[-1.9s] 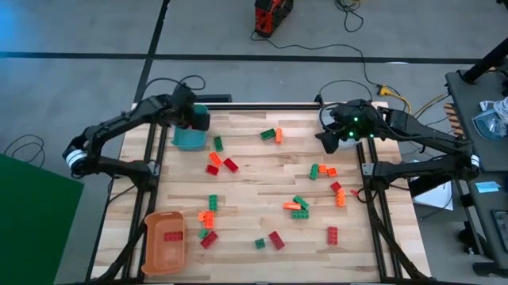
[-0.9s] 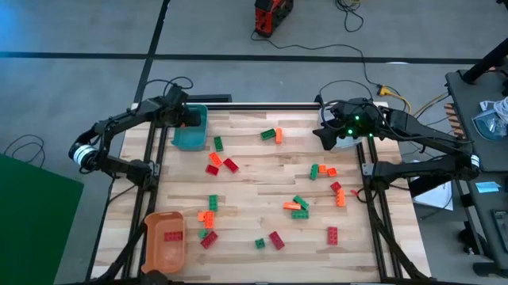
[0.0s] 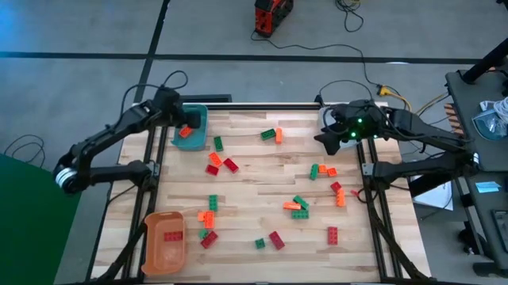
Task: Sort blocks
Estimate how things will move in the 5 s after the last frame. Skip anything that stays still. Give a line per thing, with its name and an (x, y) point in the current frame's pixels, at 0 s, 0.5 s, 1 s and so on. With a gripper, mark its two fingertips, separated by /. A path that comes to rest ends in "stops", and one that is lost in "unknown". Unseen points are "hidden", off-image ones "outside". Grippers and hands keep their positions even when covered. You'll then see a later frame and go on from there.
orange block: (341, 197) (341, 197) (341, 197) (341, 197) (341, 197) hidden hidden hidden hidden hidden (291, 172)
left gripper: (178, 129)/(185, 116) (176, 130)/(183, 116) (176, 130)/(183, 116) (176, 130)/(183, 116) (176, 130)/(183, 116) (176, 130)/(183, 116) (176, 130)/(183, 116) (177, 130)/(183, 116) (183, 127)/(191, 114) (202, 126)/(209, 114) (223, 127)/(225, 119)
right gripper: (314, 138)/(321, 130) (296, 157)/(302, 146) (301, 177)/(306, 162) (312, 192)/(316, 176) (324, 204)/(327, 188) (329, 203)/(335, 190) (334, 202)/(344, 192) (336, 200)/(345, 195) (335, 198)/(343, 194) (321, 191)/(328, 186) (291, 177)/(295, 169)

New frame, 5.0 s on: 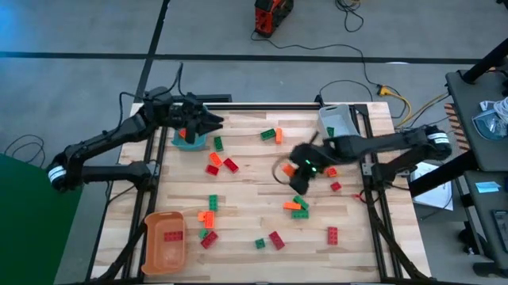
orange block: (291, 172) (265, 158) (254, 149) (253, 143) (251, 138) (251, 135) hidden hidden hidden (200, 131) hidden
left gripper: (223, 127)/(225, 119) (232, 144)/(234, 136) (238, 149)/(241, 140) (243, 144)/(245, 135) (247, 140)/(249, 131) (250, 138)/(251, 131) (231, 130)/(232, 124) (199, 116)/(201, 110) (191, 117)/(195, 109) (190, 123)/(194, 112) (188, 128)/(194, 117)
right gripper: (291, 177)/(295, 169) (266, 164)/(270, 155) (256, 155)/(259, 146) (254, 150)/(258, 141) (253, 145)/(257, 136) (252, 143)/(256, 132) (255, 140)/(258, 126) (261, 133)/(261, 117) (262, 132)/(261, 116) (262, 132)/(261, 116) (268, 131)/(267, 115)

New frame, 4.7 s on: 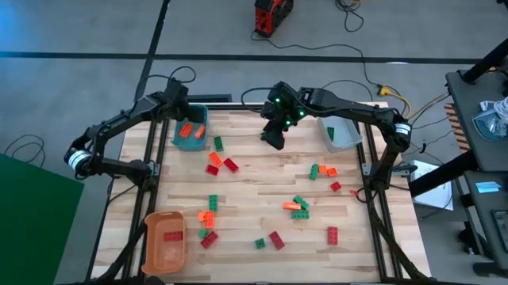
left gripper: (189, 124)/(194, 112) (187, 131)/(194, 120) (185, 137)/(194, 128) (181, 145)/(191, 135) (177, 153)/(186, 142) (182, 162)/(189, 151) (201, 173)/(208, 161) (205, 174)/(212, 162) (209, 174)/(215, 164) stops
right gripper: (262, 131)/(261, 116) (272, 130)/(271, 115) (282, 129)/(280, 114) (267, 129)/(267, 116) (246, 130)/(248, 118) (230, 127)/(234, 116) (237, 123)/(242, 112) stops

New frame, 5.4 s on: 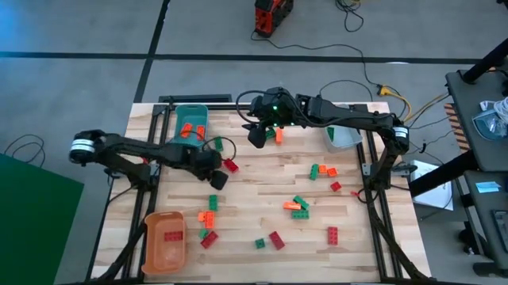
red block: hidden hidden (167, 228) (170, 240) (176, 252) (177, 258) stops
left gripper: (206, 176)/(211, 168) (179, 204)/(187, 200) (163, 228)/(172, 227) (165, 241)/(174, 239) (166, 242)/(180, 239) (167, 232)/(183, 224) (195, 200)/(207, 190) (204, 198)/(217, 193) (208, 203)/(222, 201) (213, 203)/(224, 200) (218, 203)/(227, 200)
right gripper: (241, 126)/(246, 114) (242, 126)/(247, 114) (242, 126)/(247, 114) (242, 126)/(247, 114) (241, 126)/(247, 115) (247, 128)/(254, 118) (268, 117)/(275, 106) (275, 115)/(282, 103) (278, 116)/(285, 104) (281, 118)/(288, 105) (283, 119)/(290, 106)

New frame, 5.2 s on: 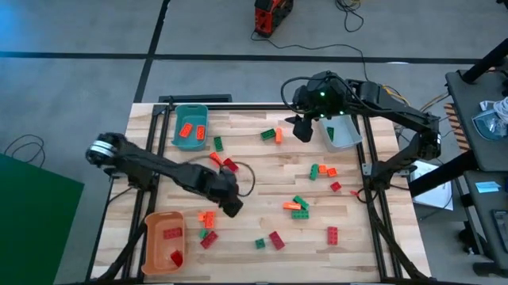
green block: hidden (239, 178) (247, 170) (252, 168) (253, 165) (257, 161) (282, 136) (306, 122) (329, 114) (338, 111) (344, 125)
left gripper: (220, 203)/(228, 199) (241, 182)/(242, 172) (251, 174)/(250, 163) (254, 172)/(254, 160) (256, 169)/(255, 158) (253, 167)/(252, 156) (241, 154)/(239, 143) (218, 145)/(220, 133) (189, 139)/(197, 126) (175, 136)/(185, 123) (174, 136)/(183, 123)
right gripper: (284, 120)/(291, 107) (274, 147)/(270, 132) (266, 164)/(257, 149) (261, 169)/(254, 155) (256, 171)/(254, 156) (260, 162)/(260, 152) (281, 140)/(281, 130) (303, 126)/(305, 118) (327, 119)/(331, 112) (336, 115)/(341, 109) (334, 115)/(344, 108)

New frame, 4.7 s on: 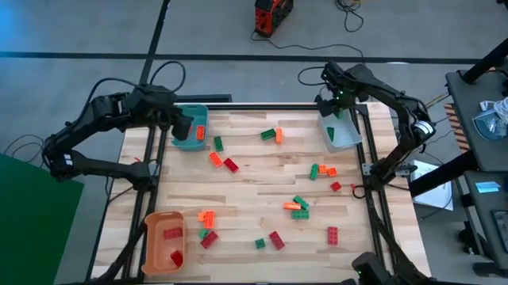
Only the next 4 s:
green block: (338, 110) (348, 135) stops
right gripper: (336, 114)/(341, 108) (333, 116)/(346, 107) (335, 114)/(348, 105) (326, 114)/(338, 106) (317, 115)/(328, 106) (319, 114)/(330, 105) (321, 113)/(332, 104) (324, 112)/(335, 103) (327, 112)/(338, 103)

